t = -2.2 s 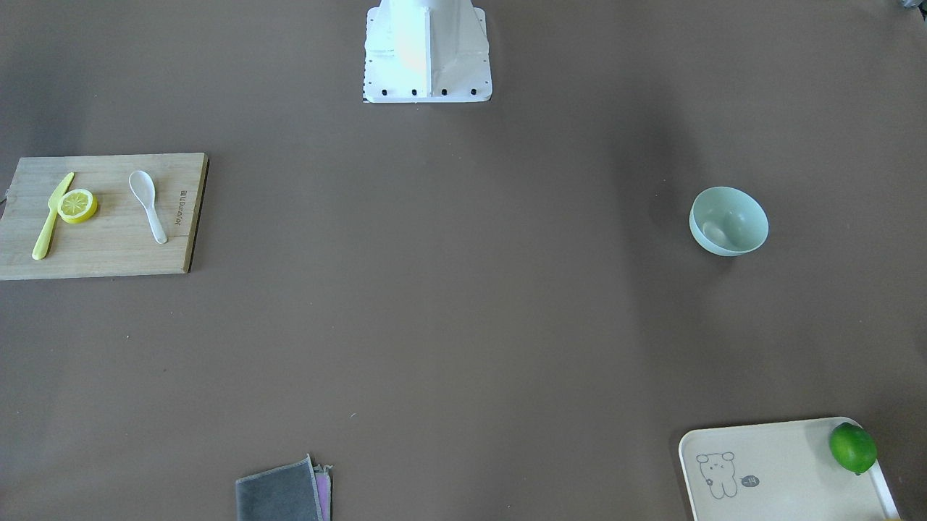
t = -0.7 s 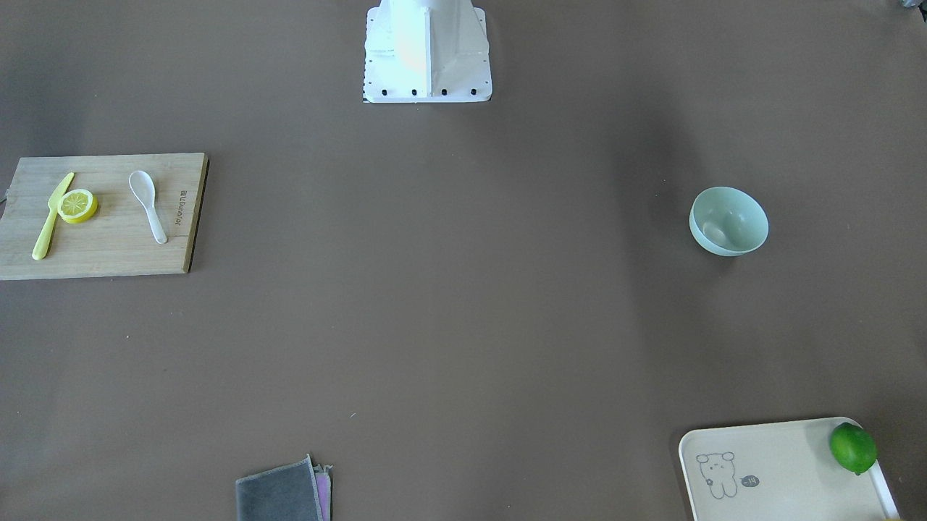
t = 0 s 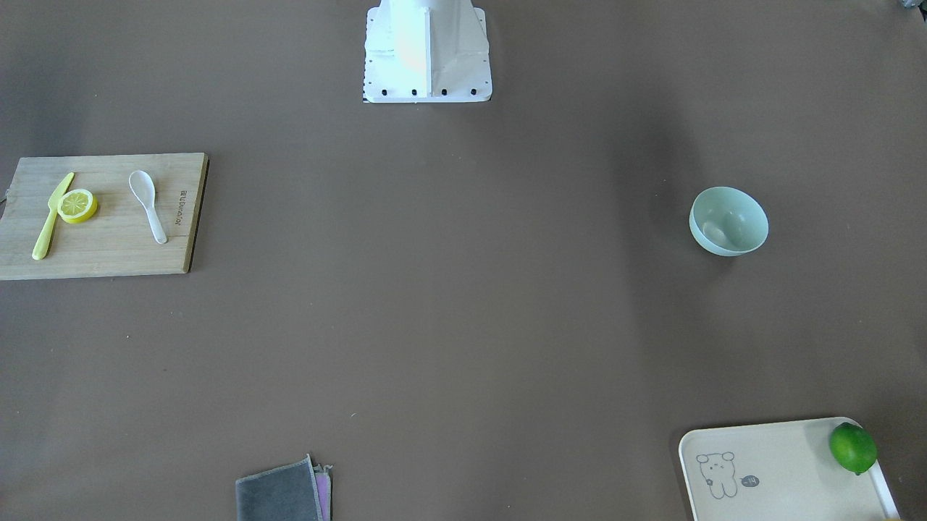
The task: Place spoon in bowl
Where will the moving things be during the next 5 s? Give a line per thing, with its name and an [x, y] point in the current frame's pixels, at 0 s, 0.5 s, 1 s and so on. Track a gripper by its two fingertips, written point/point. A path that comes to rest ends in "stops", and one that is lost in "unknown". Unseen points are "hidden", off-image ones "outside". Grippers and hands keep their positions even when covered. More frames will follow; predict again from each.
pale green bowl: [729, 221] [729, 221] [729, 221] [729, 221] [729, 221] [729, 221] [729, 221] [729, 221] [729, 221] [711, 228] [683, 239]
robot's left gripper: outside outside outside outside outside/[909, 190] [863, 226]/[815, 208] [798, 246]/[753, 234] [788, 247]/[744, 238] [773, 236]/[732, 225] [754, 225]/[740, 220] [739, 230]/[737, 230]

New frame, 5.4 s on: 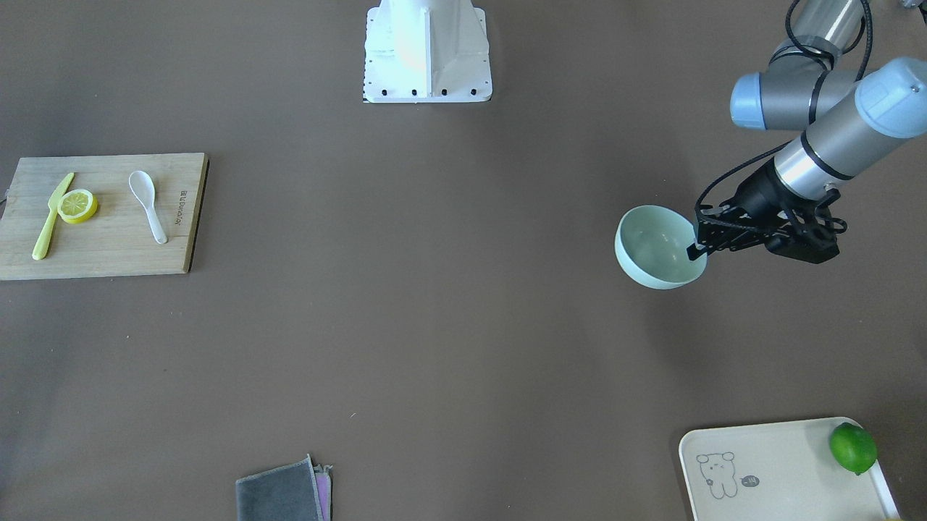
pale green bowl: [660, 247] [537, 241] [427, 235] [428, 237] [429, 241] [432, 249] stops
robot's left gripper: [692, 256]/[690, 255] [529, 247]/[527, 246] [466, 236]/[464, 236] [466, 239]/[463, 239] [482, 240]/[456, 240] [494, 236]/[453, 234] [542, 222]/[484, 215] [563, 231]/[504, 222] [561, 227]/[502, 217] [553, 223]/[495, 212] [550, 223]/[492, 211]
robot's right gripper: outside outside [25, 182]/outside [102, 188]/[44, 193] [121, 188]/[64, 195] [133, 188]/[76, 195] [179, 191]/[123, 204] [183, 197]/[128, 215] [174, 208]/[121, 227] [176, 218]/[125, 236] [178, 219]/[136, 233]

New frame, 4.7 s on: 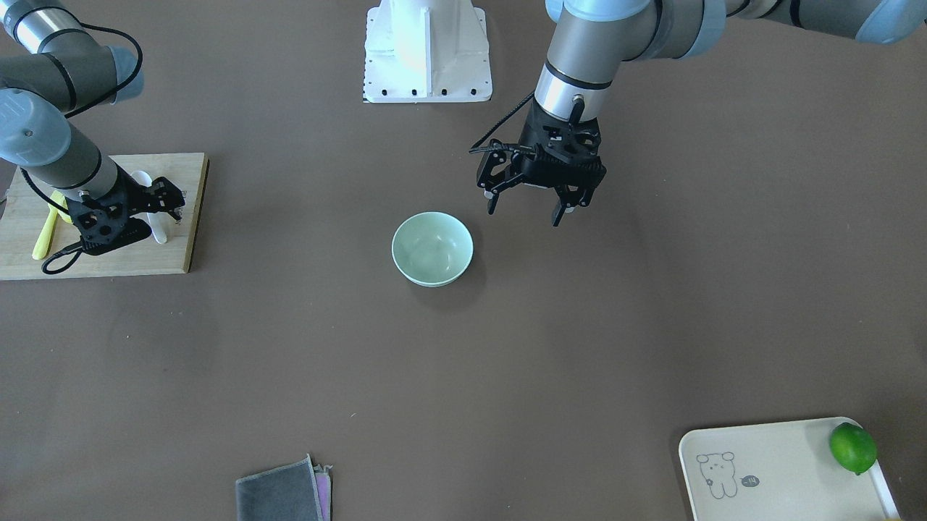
white spoon: [146, 203] [149, 201] [154, 200] [159, 199] [193, 213] [259, 227] [341, 242] [422, 257] [426, 262] stops
robot's left gripper: [552, 222]/[494, 211] [548, 223]/[490, 211] [545, 223]/[487, 211] [543, 223]/[486, 211] [566, 232]/[510, 219] [662, 254]/[603, 243] [721, 263]/[660, 253] [730, 263]/[670, 254] stops
robot's right gripper: [178, 218]/[129, 235] [177, 219]/[140, 232] [170, 224]/[155, 229] [175, 218]/[165, 222] [201, 231]/[189, 234] [275, 263]/[263, 265] [388, 284]/[376, 283] [431, 276]/[421, 276] [430, 272]/[420, 272] [436, 271]/[415, 270] [422, 260]/[365, 255]

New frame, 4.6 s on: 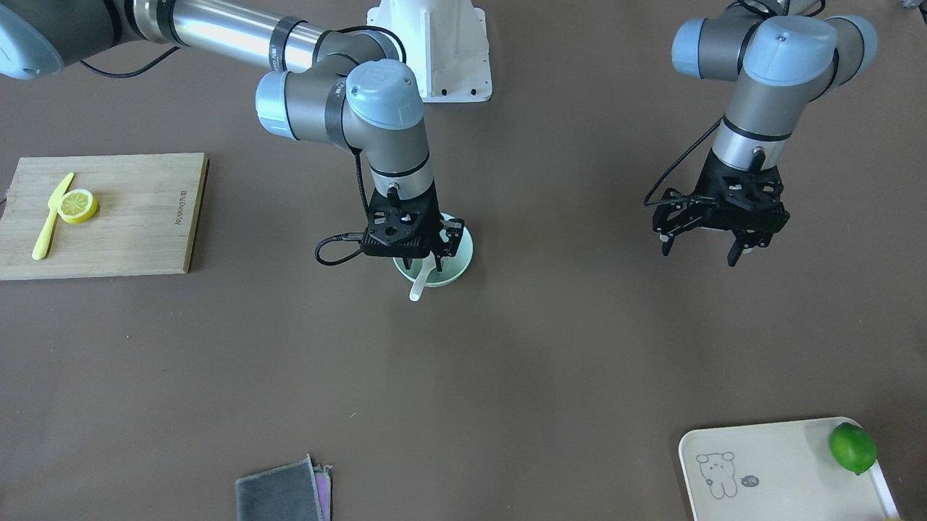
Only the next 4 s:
robot's left gripper: [728, 262]/[667, 252] [730, 258]/[669, 247] [768, 260]/[705, 246] [850, 251]/[787, 241] outside/[891, 199] outside outside stops
robot's right gripper: [440, 270]/[412, 268] [397, 258]/[338, 253] [193, 235]/[129, 240] [15, 230]/outside outside outside outside stops

